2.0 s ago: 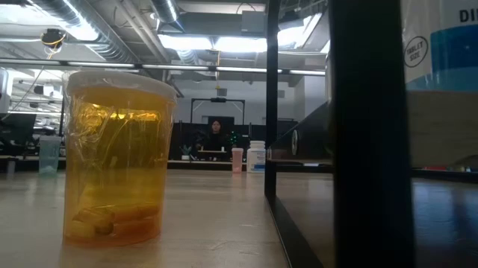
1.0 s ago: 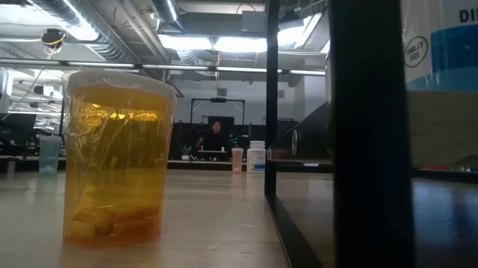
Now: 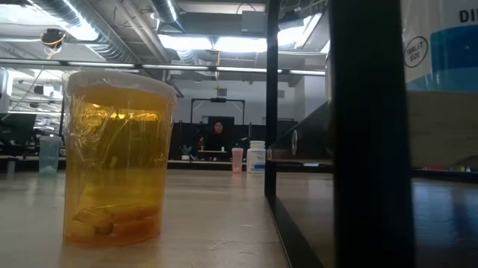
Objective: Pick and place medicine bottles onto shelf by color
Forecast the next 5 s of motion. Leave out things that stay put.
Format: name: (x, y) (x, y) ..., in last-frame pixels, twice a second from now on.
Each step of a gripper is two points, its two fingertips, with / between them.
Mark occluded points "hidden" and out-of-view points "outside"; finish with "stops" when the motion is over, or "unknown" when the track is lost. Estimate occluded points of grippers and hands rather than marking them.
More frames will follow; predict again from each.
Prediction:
robot's right gripper: outside outside outside outside outside/(477, 21) outside outside outside outside/(362, 1) outside/(364, 15) outside/(365, 15)

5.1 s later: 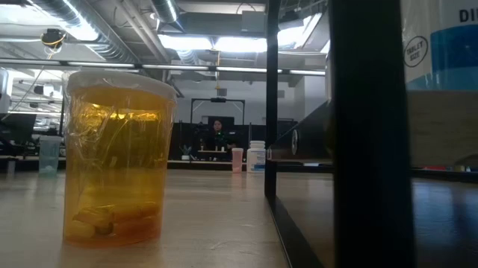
robot's right gripper: outside/(365, 14) outside/(343, 14) outside/(351, 14) outside/(340, 25) outside/(352, 44) outside/(351, 48) outside/(349, 48) outside/(352, 40) outside/(356, 36) outside/(346, 37) outside/(355, 37)

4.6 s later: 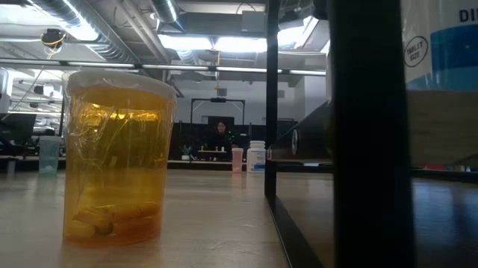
robot's right gripper: outside/(349, 37) outside/(354, 36) outside/(354, 29) outside/(356, 24) outside/(351, 22) outside/(330, 6) outside outside outside/(460, 32) outside/(458, 49) outside/(459, 47)

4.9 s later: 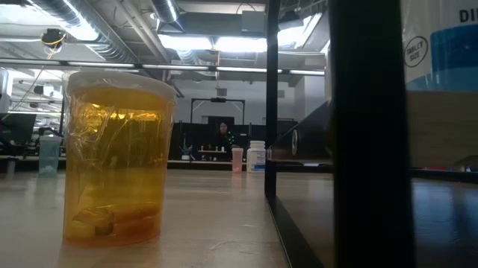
robot's right gripper: outside/(459, 46) outside/(454, 51) outside/(470, 81) outside/(471, 81) outside outside outside outside outside outside/(403, 9) outside

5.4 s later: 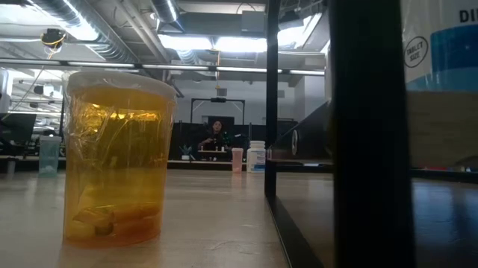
robot's left gripper: outside outside outside outside (122, 22)/outside (107, 4)/outside outside outside (13, 66)/outside (79, 87)/(10, 29) (147, 109)/(122, 71)
robot's right gripper: outside outside/(311, 6) outside/(290, 5) outside/(264, 7) outside/(263, 8) outside/(269, 3) outside outside outside outside outside

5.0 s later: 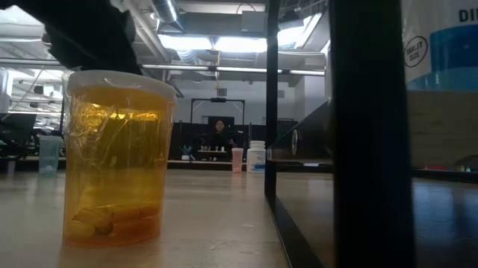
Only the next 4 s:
amber pill bottle with white cap: (116, 158) (114, 158) (111, 159) (114, 159) (114, 159) (115, 158) (116, 141) (117, 124) (118, 111)
robot's left gripper: (147, 109)/(122, 71) (139, 108)/(92, 41) (132, 132)/(63, 83) (146, 134)/(99, 93) (146, 134)/(99, 93) (145, 150)/(97, 123) (142, 149)/(110, 130) (125, 134)/(98, 121) (129, 103)/(115, 91)

